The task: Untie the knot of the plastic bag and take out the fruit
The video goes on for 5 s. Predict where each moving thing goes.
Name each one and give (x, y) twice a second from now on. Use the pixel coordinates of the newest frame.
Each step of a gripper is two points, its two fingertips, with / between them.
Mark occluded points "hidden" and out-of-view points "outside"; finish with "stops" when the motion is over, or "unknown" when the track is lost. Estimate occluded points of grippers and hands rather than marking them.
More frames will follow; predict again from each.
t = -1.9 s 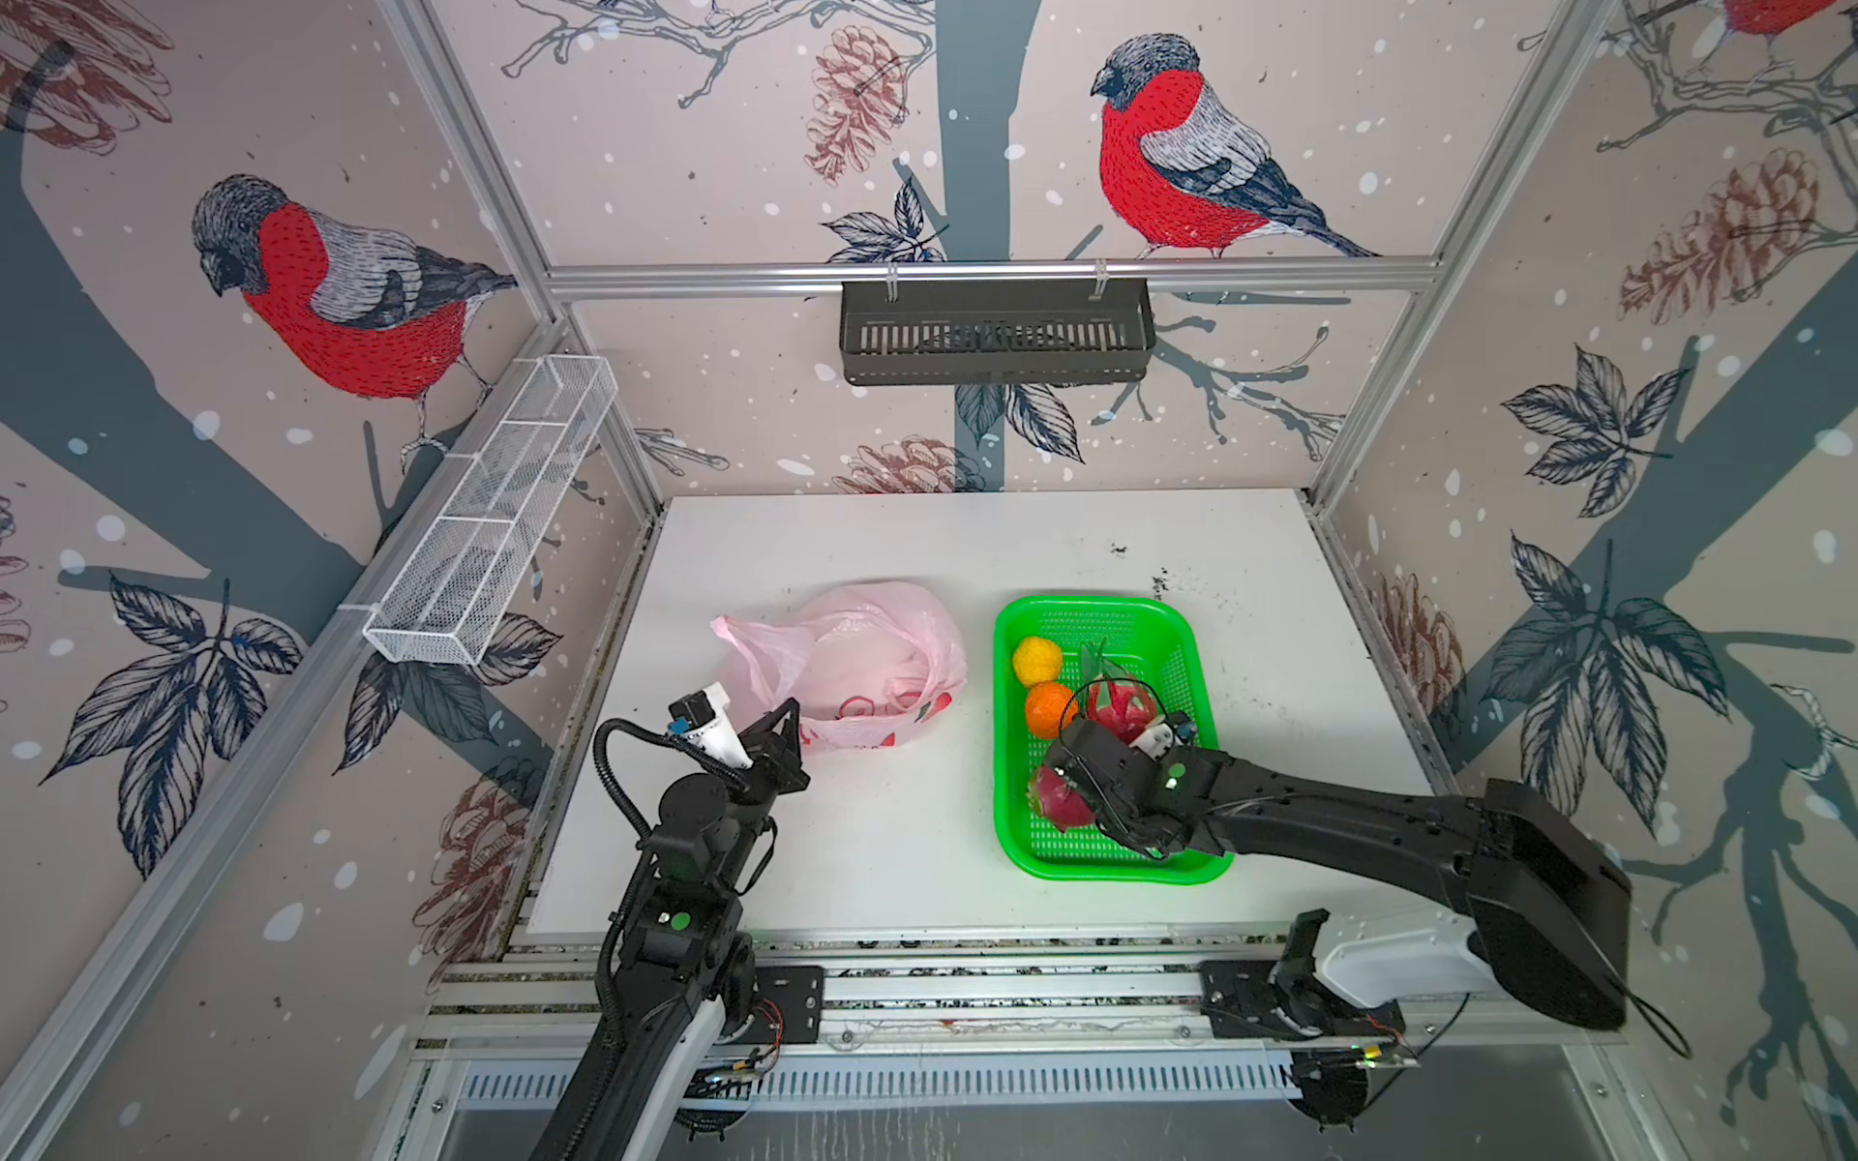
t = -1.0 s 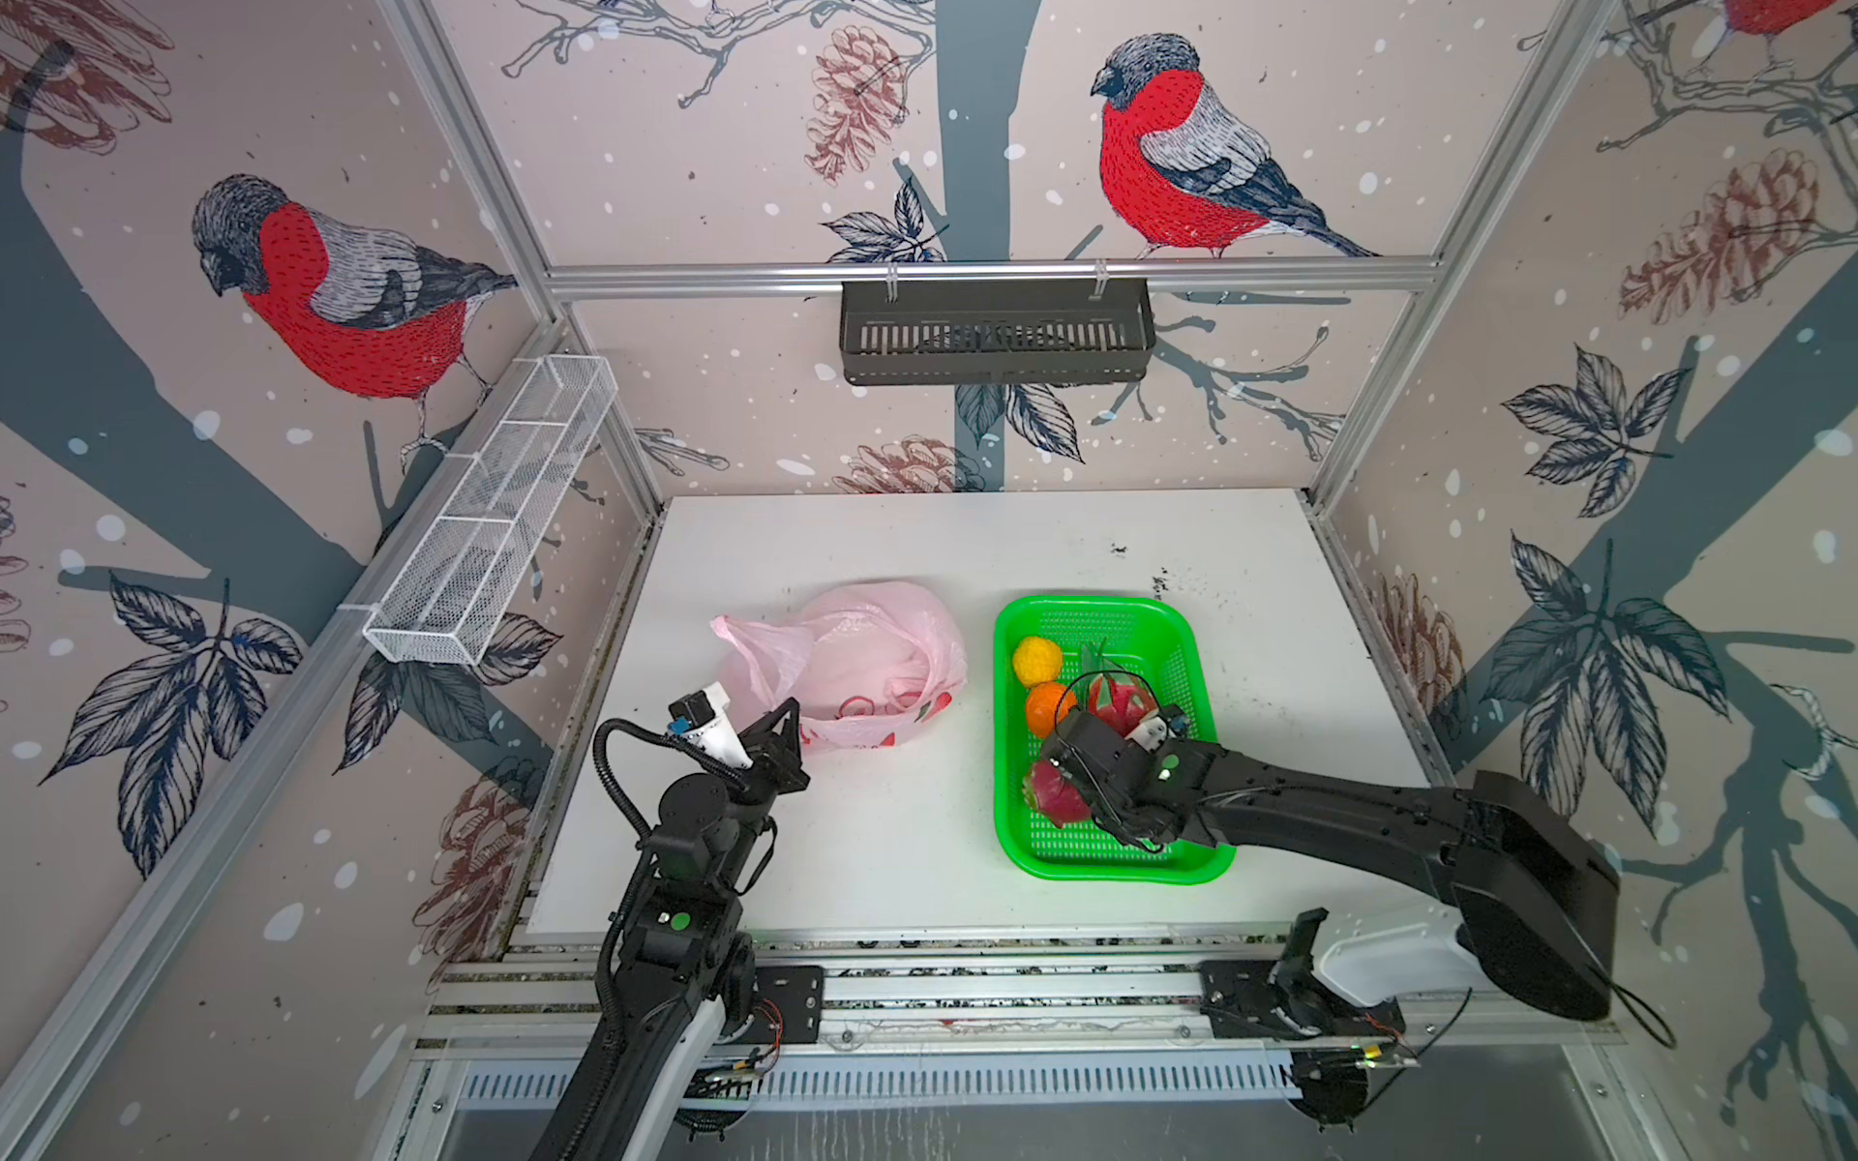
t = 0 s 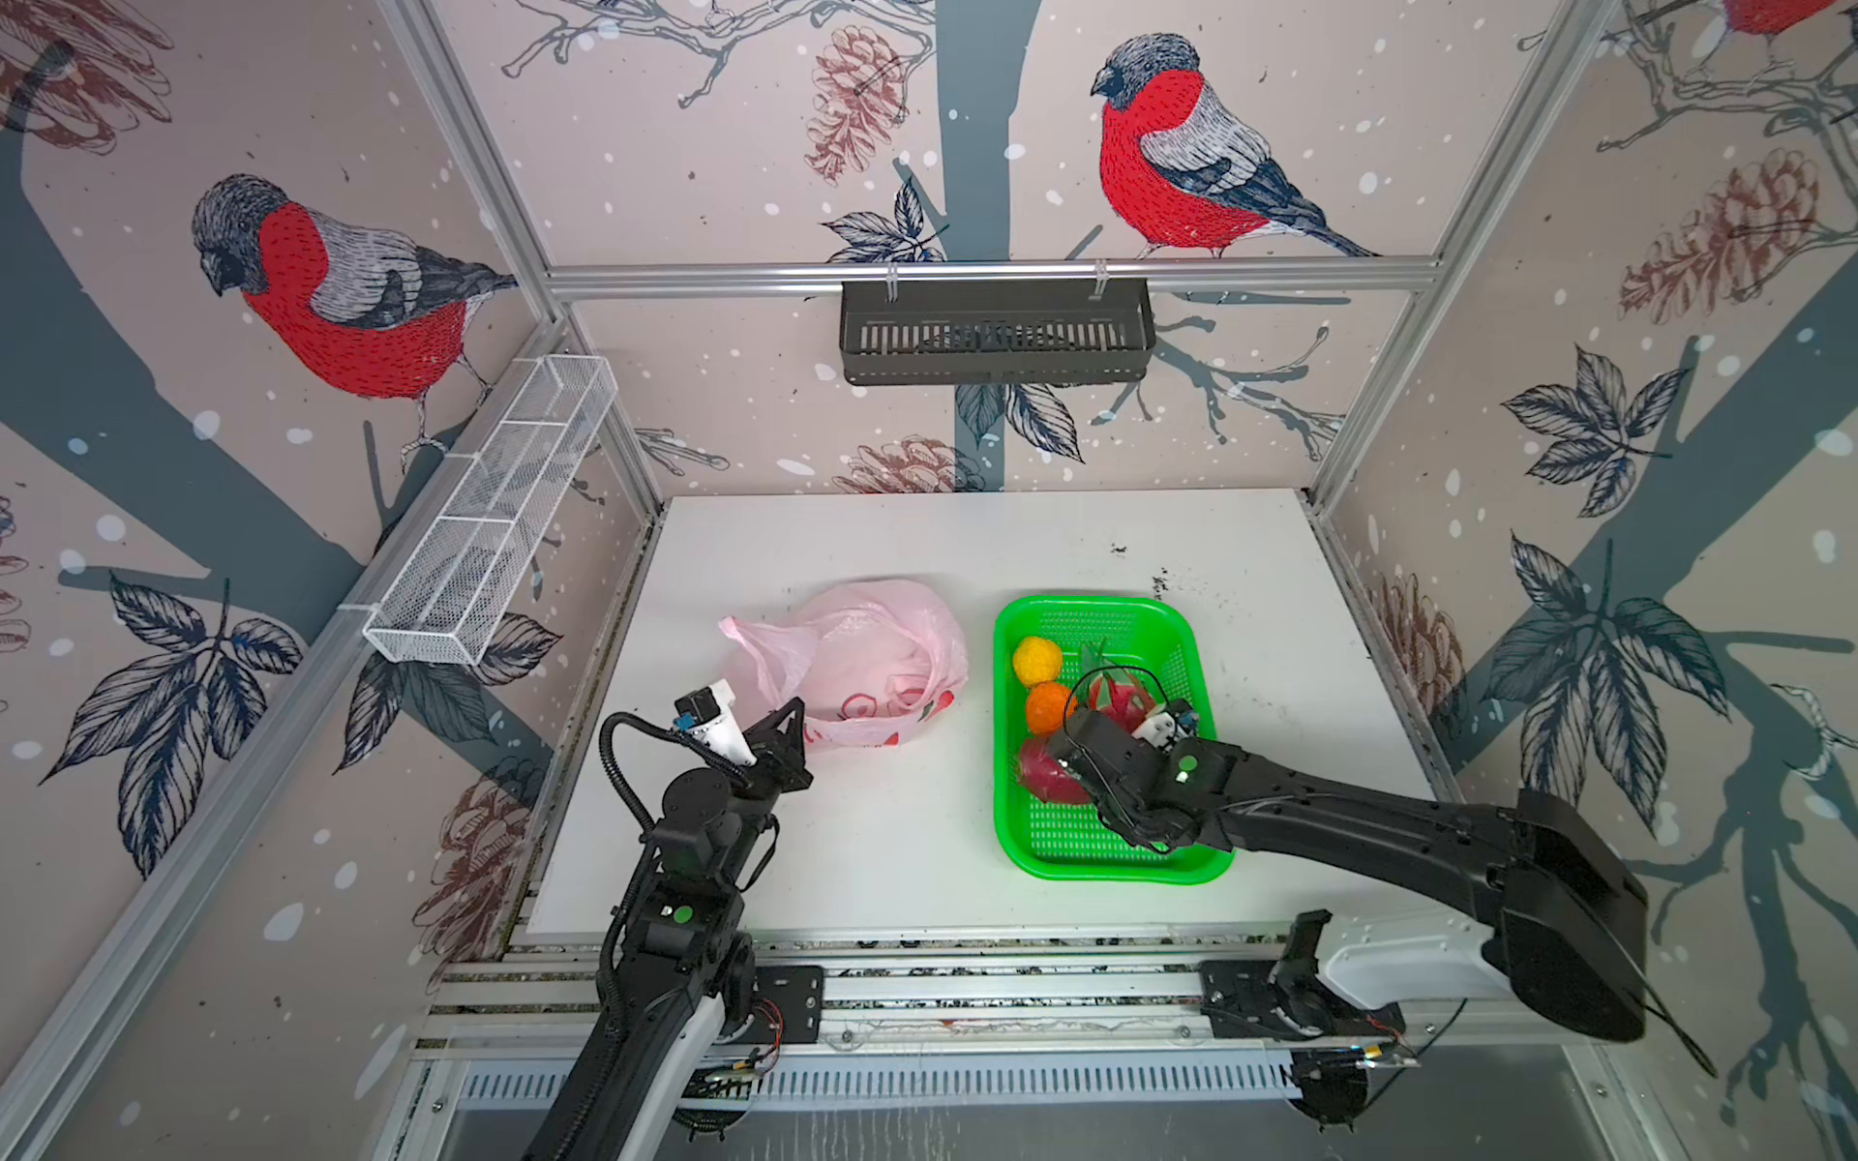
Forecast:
pink plastic bag: (854, 659) (861, 652) (870, 644) (888, 629) (897, 616) (887, 622) stops
robot's left gripper: (798, 701)/(799, 701) (807, 696)/(808, 695) (817, 684)/(818, 683) (832, 665)/(833, 665) (831, 633)/(854, 629) (774, 653)/(814, 644) (709, 642)/(784, 622) (638, 625)/(713, 588) (627, 655)/(694, 613) (641, 681)/(710, 646) (673, 677)/(743, 655)
robot's right gripper: (1067, 735)/(1118, 794) (1084, 721)/(1134, 782) (1102, 703)/(1153, 761) (1116, 670)/(1169, 724) (1129, 652)/(1183, 703) (1153, 631)/(1207, 680) (1173, 610)/(1233, 653) (1224, 604)/(1293, 643) (1259, 630)/(1332, 668) stops

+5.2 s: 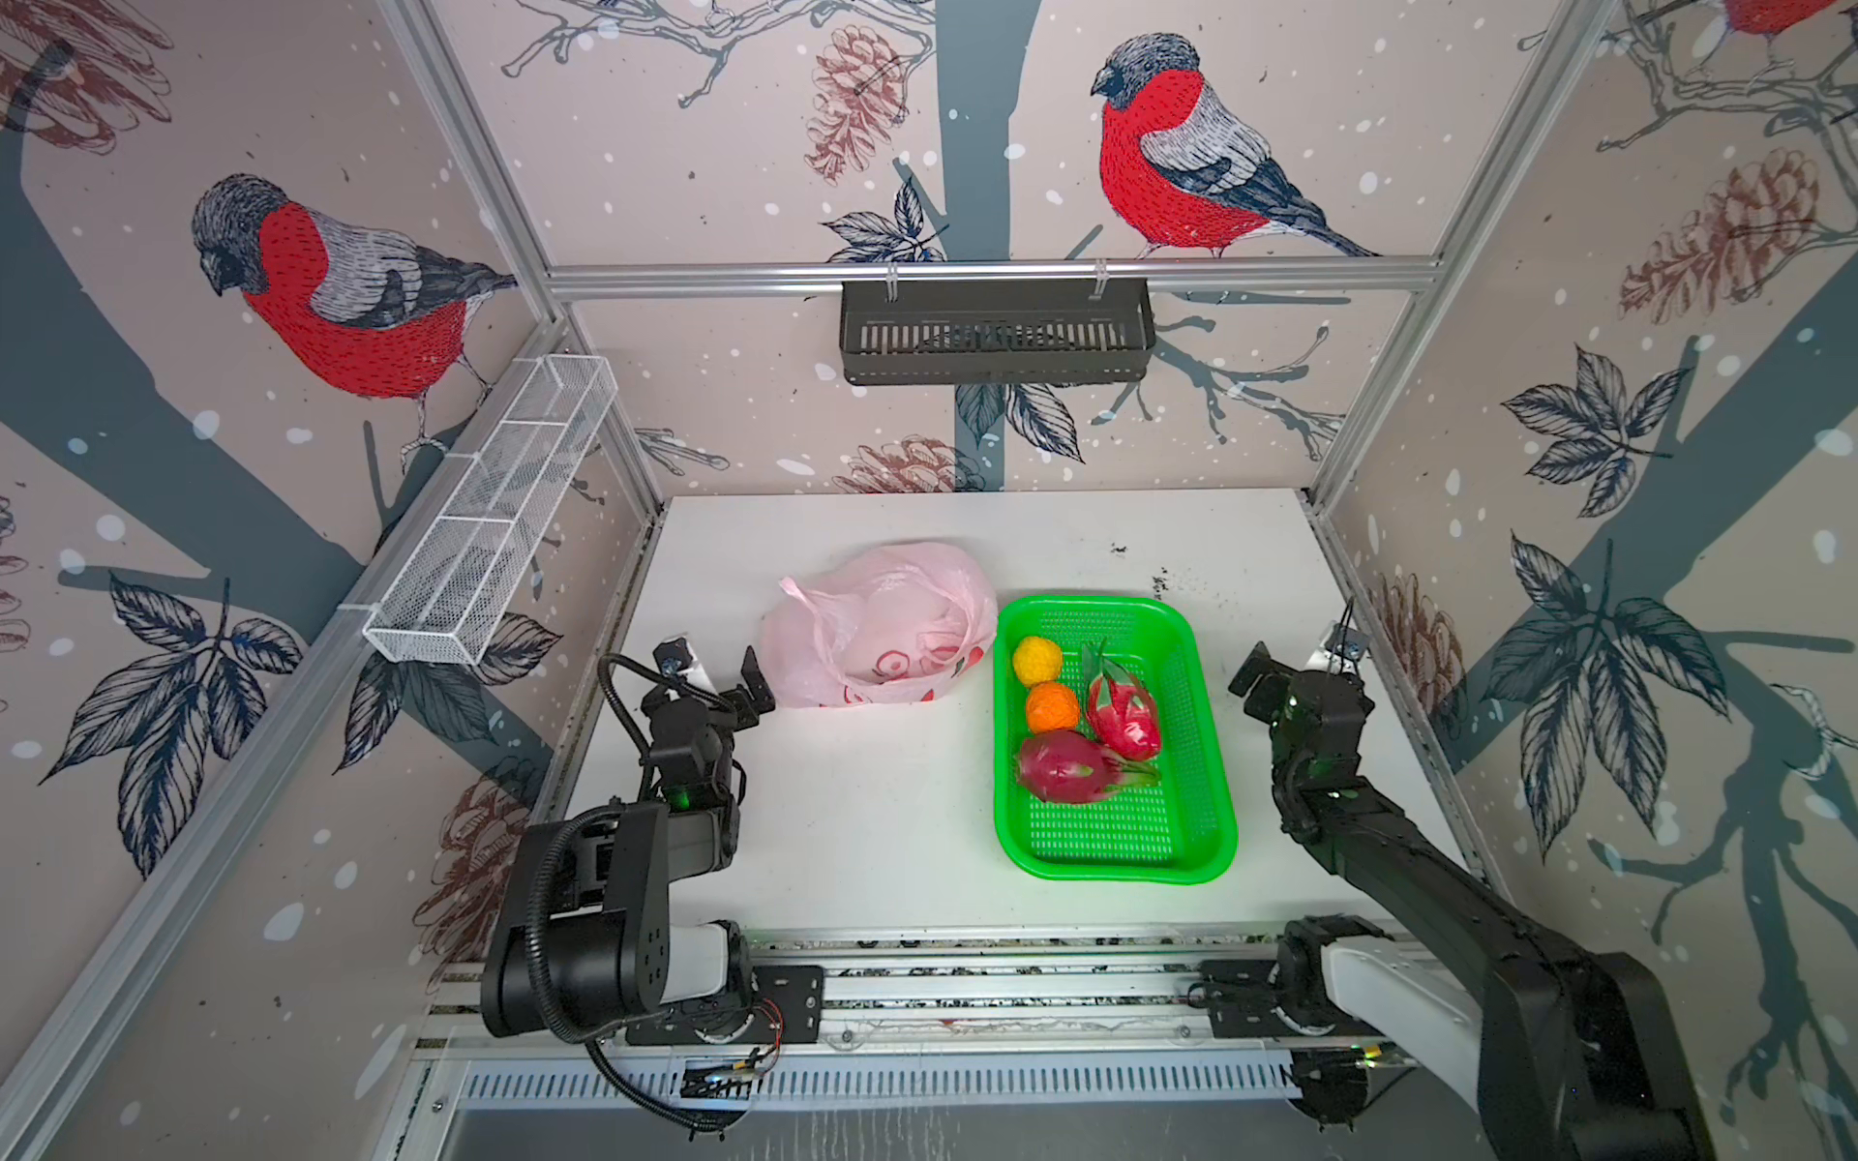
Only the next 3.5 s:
robot's left gripper: (678, 670)/(748, 650) (697, 660)/(767, 649) (714, 655)/(782, 652) (724, 654)/(792, 656) stops

